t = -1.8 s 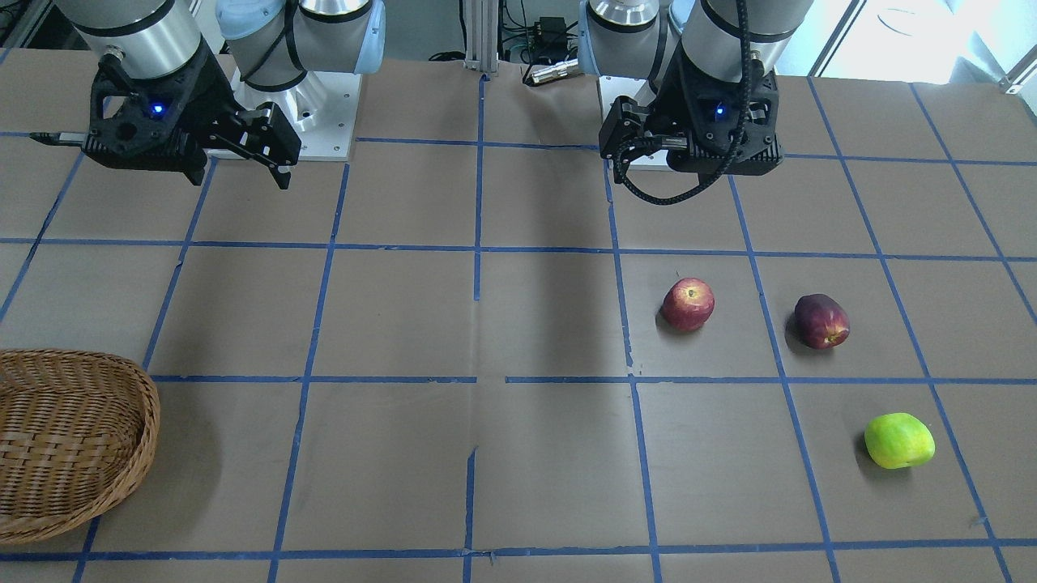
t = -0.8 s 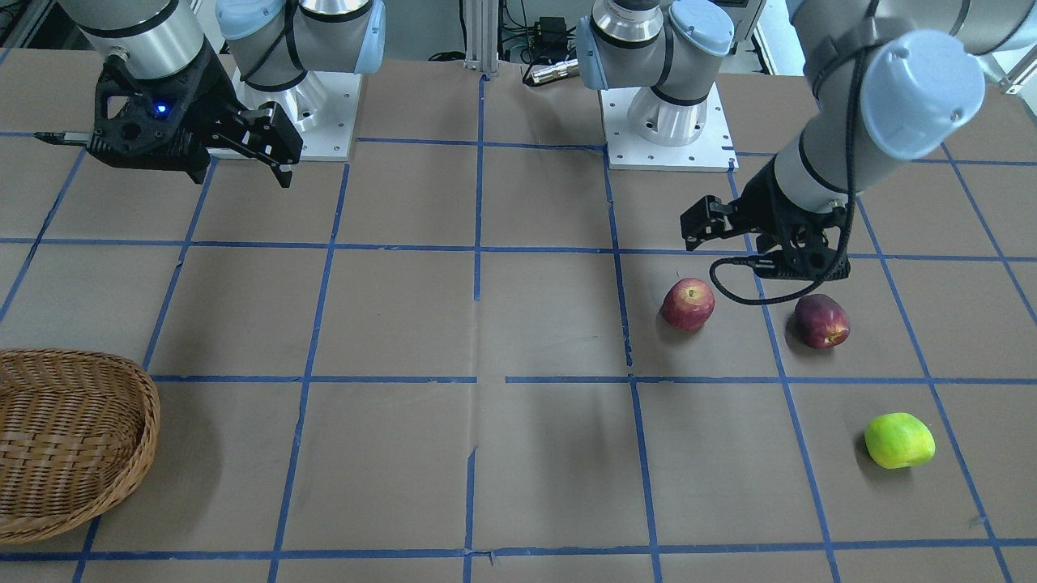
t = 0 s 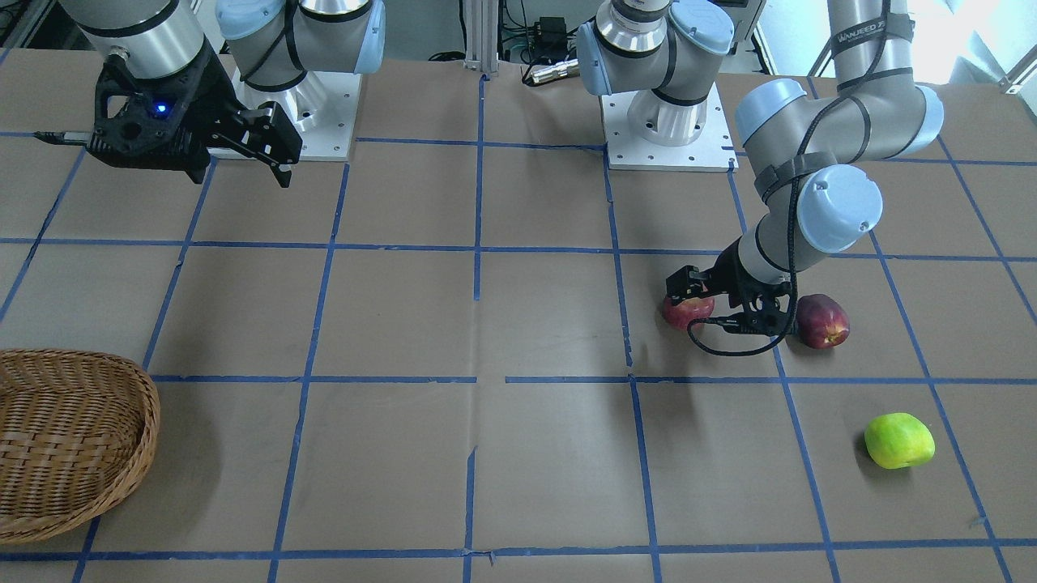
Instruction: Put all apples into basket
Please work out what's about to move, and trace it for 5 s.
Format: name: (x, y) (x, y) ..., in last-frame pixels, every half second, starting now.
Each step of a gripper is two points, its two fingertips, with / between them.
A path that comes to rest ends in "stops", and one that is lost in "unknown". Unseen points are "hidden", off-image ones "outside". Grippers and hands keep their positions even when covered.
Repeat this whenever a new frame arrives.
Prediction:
red apple: (687, 304) (656, 321) (624, 338) (592, 355) (550, 370) (507, 385) (478, 395) stops
robot's left gripper: (727, 302)/(674, 300) (711, 301)/(661, 299) (704, 314)/(661, 313) (618, 350)/(569, 348) (521, 375)/(470, 372) (516, 391)/(458, 386) (672, 382)/(606, 375) (855, 326)/(794, 320) (876, 306)/(825, 305) (852, 324)/(803, 322) (841, 329)/(794, 326)
robot's right gripper: (286, 184)/(207, 180) (284, 186)/(205, 182) (282, 186)/(203, 182) (282, 186)/(202, 182) (283, 187)/(205, 183) (286, 192)/(207, 188) (302, 221)/(227, 216) (375, 280)/(307, 265) (453, 332)/(393, 310) (494, 354)/(436, 335) (503, 382)/(448, 363)

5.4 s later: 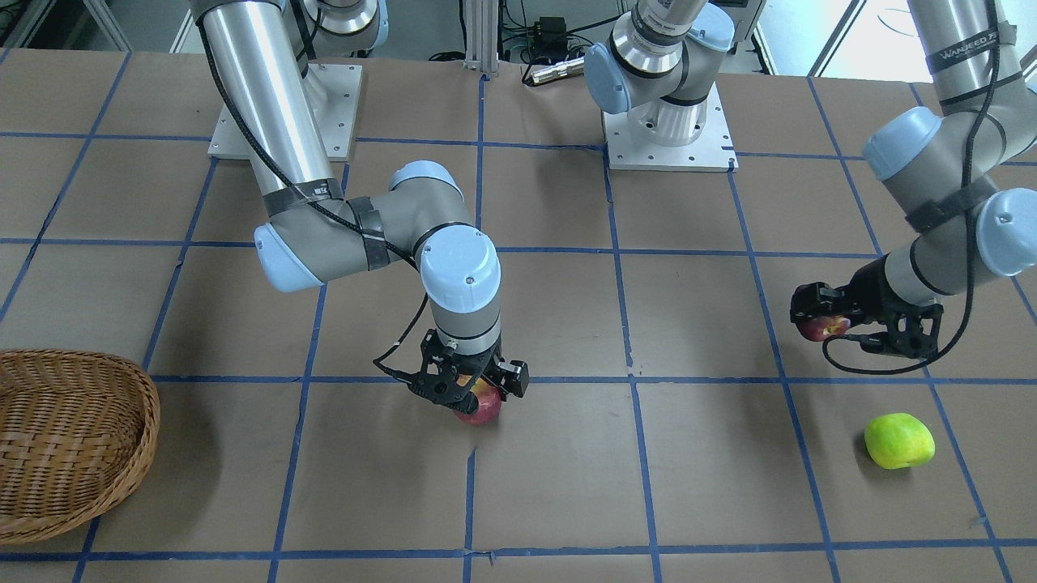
red apple: (478, 395) (419, 384) (341, 373) (162, 363) hidden hidden hidden (0, 406) stops
dark purple-red apple: (822, 317) (732, 330) (637, 342) (526, 351) (496, 372) (478, 383) (479, 377) stops
robot's left gripper: (838, 323)/(793, 318) (746, 332)/(701, 328) (654, 343)/(608, 342) (531, 353)/(483, 353) (511, 373)/(461, 373) (530, 380)/(472, 380) (663, 384)/(602, 384) (869, 402)/(809, 400) (935, 430)/(873, 427) (932, 433)/(874, 428) (918, 436)/(864, 430)
robot's right gripper: (504, 393)/(452, 373) (495, 390)/(453, 374) (374, 366)/(326, 348) (136, 358)/(78, 346) (7, 397)/outside outside outside (109, 355)/(32, 352) (335, 347)/(265, 338) (467, 360)/(401, 356) (512, 369)/(450, 371)

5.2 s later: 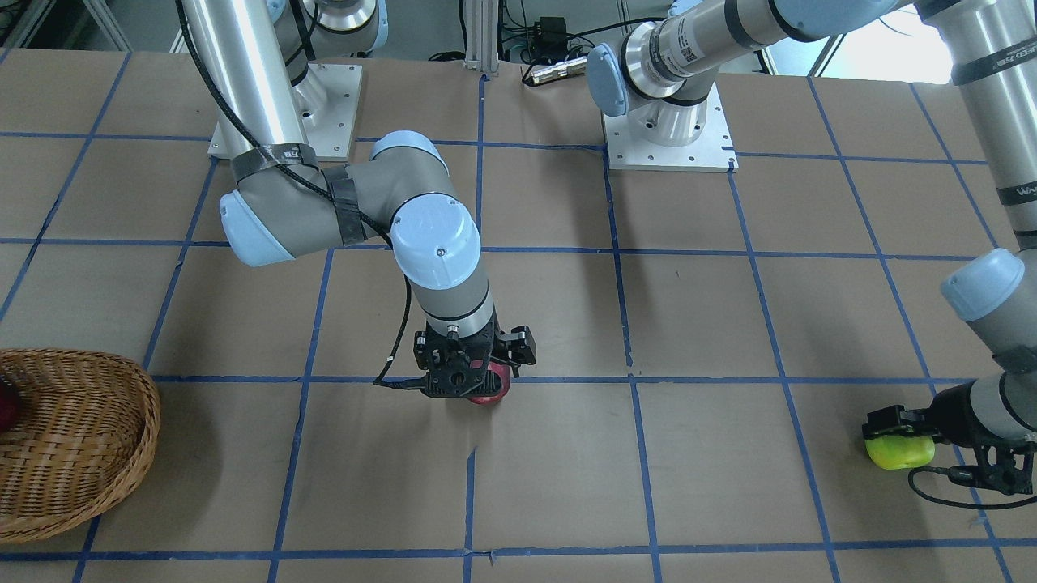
dark purple-red apple: (486, 377) (489, 374) (457, 360) (421, 344) (263, 352) (63, 367) (21, 414) (24, 427) (32, 429) stops
green apple: (899, 441) (886, 430) (797, 411) (702, 392) (600, 386) (495, 384) (482, 385) stops
robot's left gripper: (918, 438)/(865, 432) (904, 428)/(855, 419) (813, 399)/(766, 395) (723, 378)/(674, 376) (599, 377)/(546, 373) (516, 381)/(463, 379) (524, 377)/(464, 377) (665, 342)/(592, 342) (747, 272)/(668, 276) (766, 218)/(689, 224) (749, 183)/(676, 189)
robot's right gripper: (514, 371)/(453, 373) (519, 371)/(461, 374) (516, 371)/(462, 374) (473, 354)/(421, 353) (279, 337)/(217, 329) (92, 359)/(25, 354) (59, 414)/outside (55, 421)/outside (103, 382)/(22, 379) (277, 355)/(199, 353) (399, 353)/(329, 355)

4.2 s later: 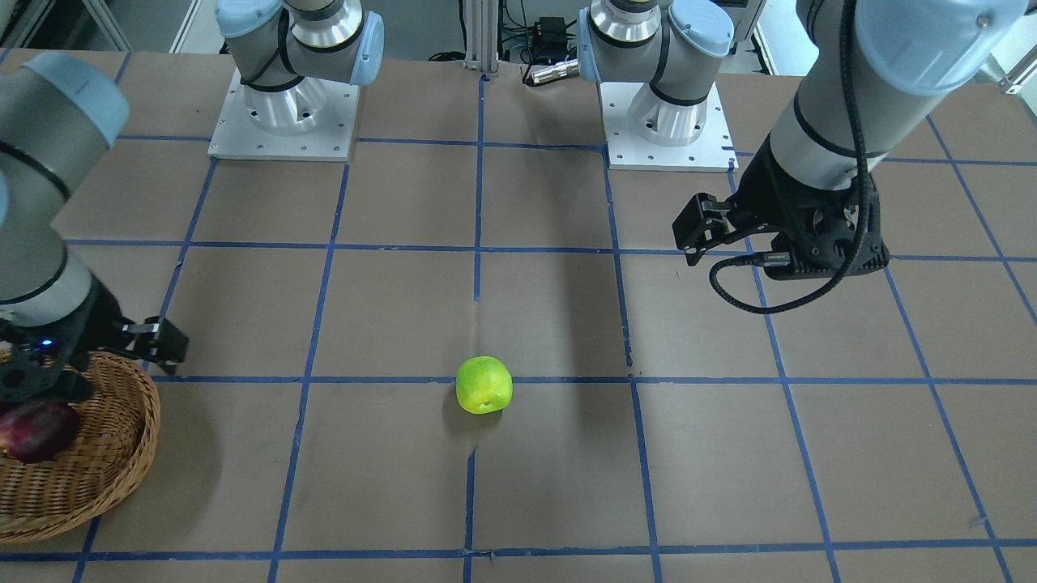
green apple: (483, 385) (483, 385) (483, 385) (483, 385) (483, 385) (483, 385) (455, 379) (336, 363) (143, 366) (97, 391) (69, 408)
robot's left gripper: (768, 255)/(690, 260) (755, 200)/(681, 206) (747, 177)/(675, 182) (740, 188)/(670, 193) (747, 194)/(676, 199) (749, 197)/(678, 202) (751, 198)/(680, 204) (751, 200)/(680, 206) (754, 198)/(682, 204) stops
robot's right gripper: (170, 369)/(88, 366) (339, 350)/(265, 350) (437, 358)/(369, 361) (491, 371)/(427, 378) (512, 377)/(452, 386) (509, 380)/(453, 388) (501, 378)/(447, 384) (379, 356)/(317, 354) (177, 366)/(110, 360) (99, 401)/(29, 398) (102, 411)/(32, 407)

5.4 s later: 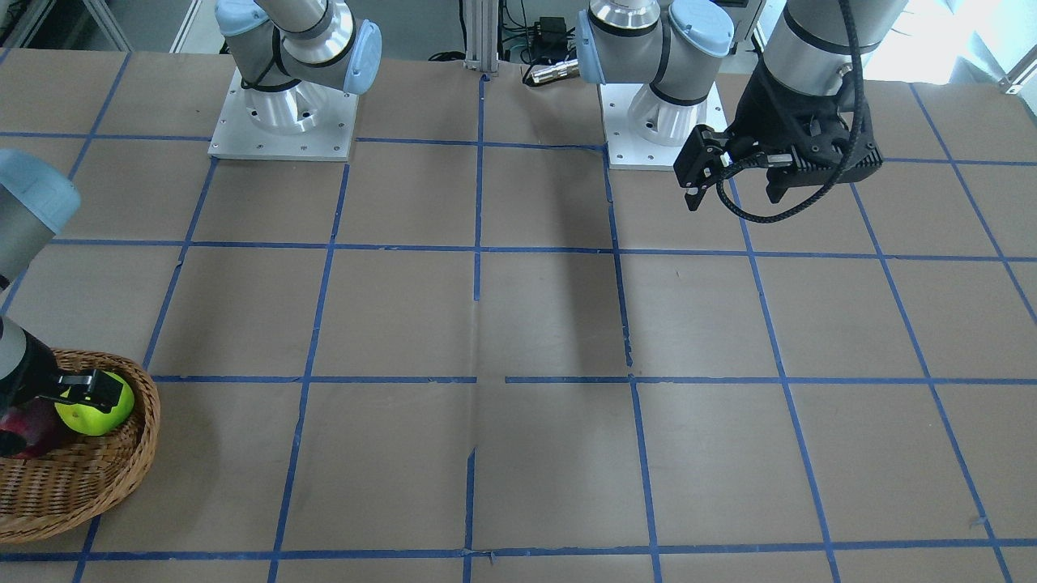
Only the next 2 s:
robot's right gripper: (107, 405)/(29, 401) (155, 354)/(72, 350) (263, 248)/(182, 240) (309, 194)/(232, 191) (285, 199)/(210, 194)

